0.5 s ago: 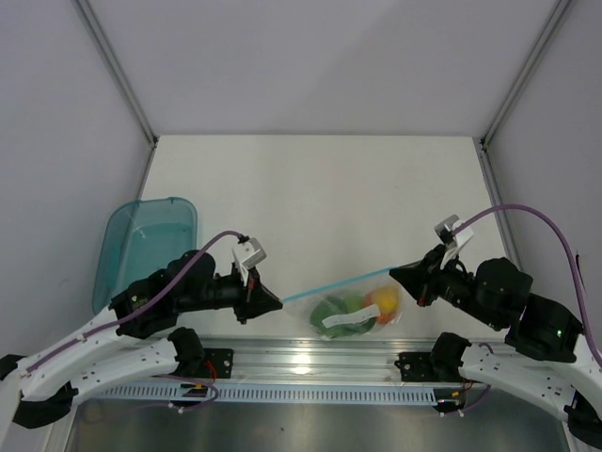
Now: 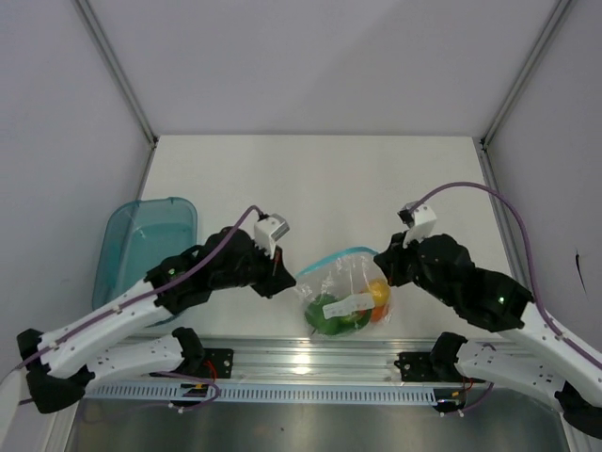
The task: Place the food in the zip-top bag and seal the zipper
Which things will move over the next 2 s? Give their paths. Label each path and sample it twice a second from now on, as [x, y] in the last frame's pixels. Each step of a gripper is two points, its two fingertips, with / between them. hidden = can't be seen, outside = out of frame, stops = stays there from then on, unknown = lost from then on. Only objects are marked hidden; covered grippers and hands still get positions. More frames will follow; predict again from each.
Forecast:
clear zip-top bag of toy vegetables: [345, 292] [371, 257] [367, 241] [356, 237] [355, 235]
robot's left gripper: [294, 281]/[294, 281] [341, 220]/[342, 221] [324, 185]/[352, 188] [280, 176]/[312, 180] [269, 239]/[295, 244]
robot's right gripper: [376, 257]/[376, 257] [411, 216]/[411, 216] [405, 195]/[405, 195] [397, 183]/[428, 191] [397, 227]/[431, 237]

